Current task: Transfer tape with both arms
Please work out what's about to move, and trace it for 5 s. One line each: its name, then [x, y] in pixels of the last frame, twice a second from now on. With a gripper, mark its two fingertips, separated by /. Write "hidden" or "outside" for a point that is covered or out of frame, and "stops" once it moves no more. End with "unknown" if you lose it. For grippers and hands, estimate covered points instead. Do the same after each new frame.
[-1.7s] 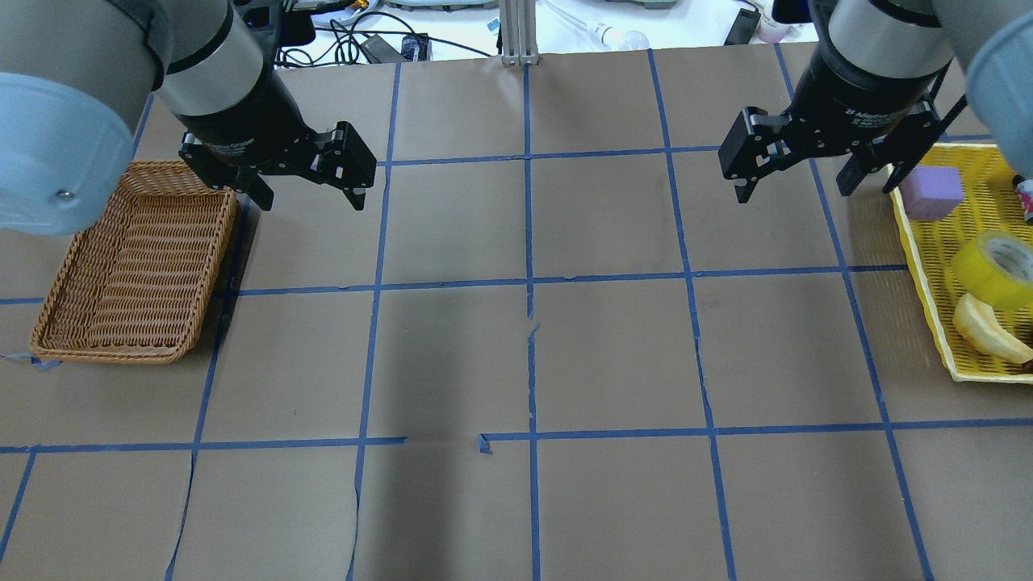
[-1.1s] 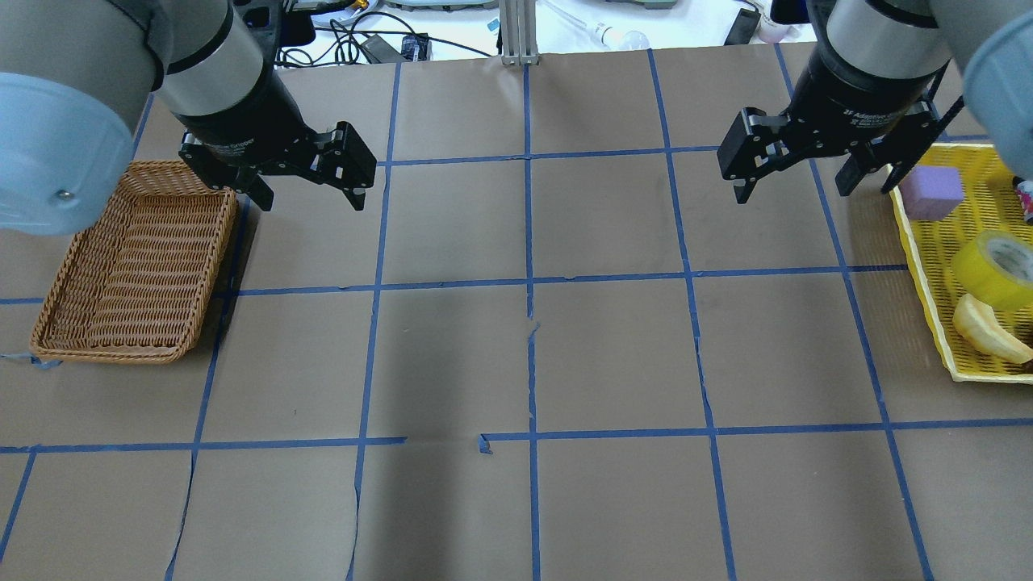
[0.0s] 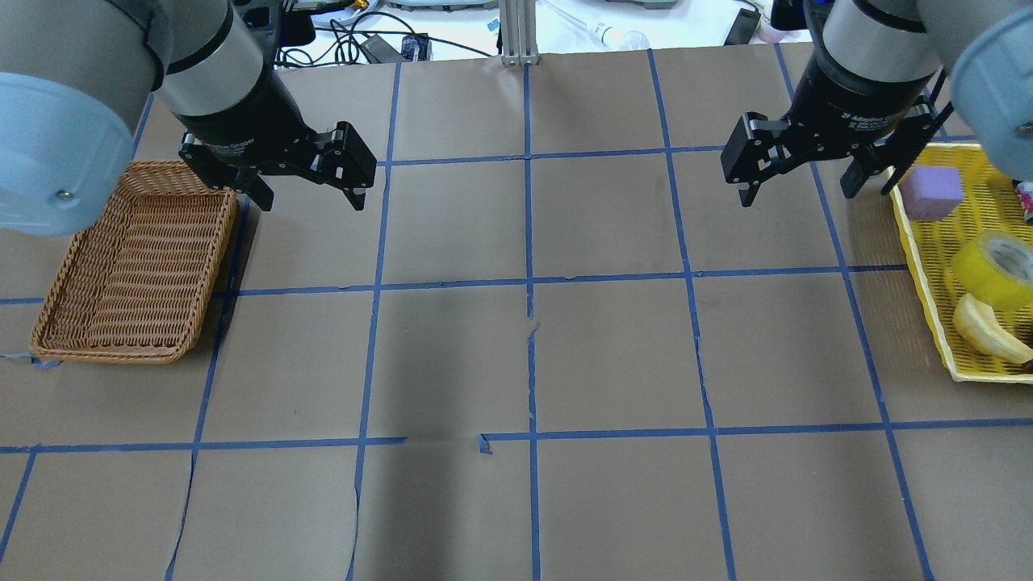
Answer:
yellow tape roll: [997, 270] [997, 270] [997, 270] [997, 270] [997, 270] [997, 270] [997, 270] [998, 271] [1008, 277] [1024, 268] [935, 217]
robot's right gripper: [747, 199]/[841, 192] [734, 199]/[826, 194] [730, 201]/[821, 197] [732, 202]/[823, 197] [760, 195]/[848, 190] [881, 193]/[959, 186] [969, 225]/[1028, 219] [960, 252]/[1011, 248] [965, 272]/[1005, 271] [1003, 266]/[1017, 264] [921, 207]/[937, 204]

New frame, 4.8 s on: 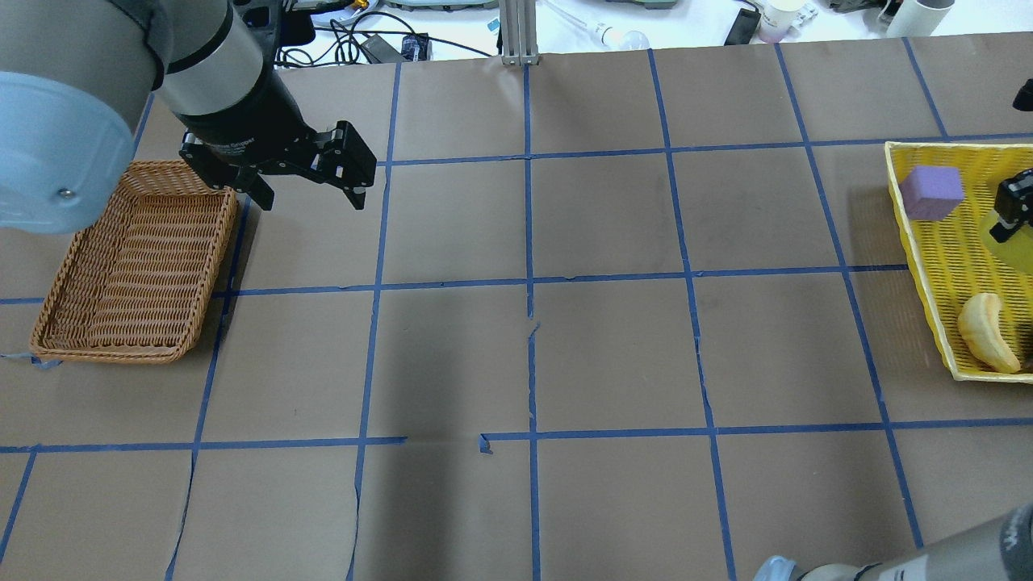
yellow tape roll: [1027, 240] [829, 190] [710, 199] [601, 216] [530, 228] [527, 228] [523, 229] [515, 225] [507, 221] [459, 222] [326, 235]
robot's left gripper: [275, 204]/[358, 202] [274, 203]/[357, 202] [278, 206]/[350, 203] [344, 241]/[400, 227] [361, 251]/[411, 223] [374, 258]/[421, 222] [434, 254]/[475, 214] [482, 255]/[519, 218] [498, 246]/[510, 237] [429, 223]/[442, 218] [250, 215]/[263, 215]
robot's right gripper: [995, 237]/[1010, 235] [786, 187]/[802, 185] [596, 184]/[611, 184] [512, 208]/[525, 208] [491, 222]/[505, 223] [491, 188]/[549, 192] [650, 138]/[721, 138] [769, 139]/[856, 133] [757, 166]/[845, 160] [730, 179]/[820, 173] [732, 189]/[822, 179]

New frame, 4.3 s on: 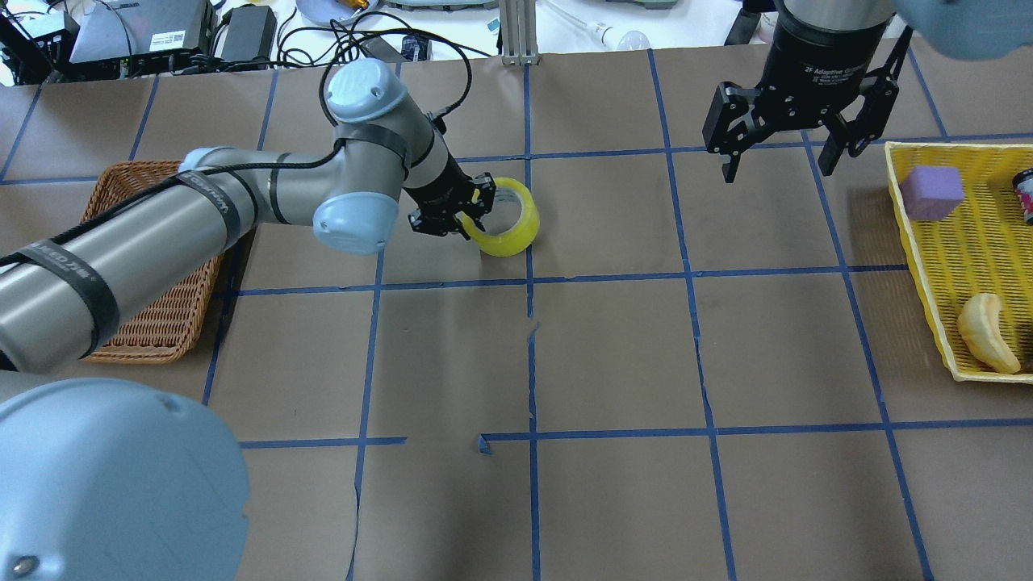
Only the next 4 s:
yellow tape roll: [500, 218] [367, 231] [234, 244] [133, 256] [157, 260] stops
robot's left gripper: [465, 234]/[477, 227] [308, 212]/[322, 210] [137, 230]/[149, 234] [102, 241]/[113, 245] [107, 230]/[138, 242] [128, 193]/[182, 206] [207, 174]/[282, 177] [269, 180]/[351, 181] [266, 181]/[350, 181]

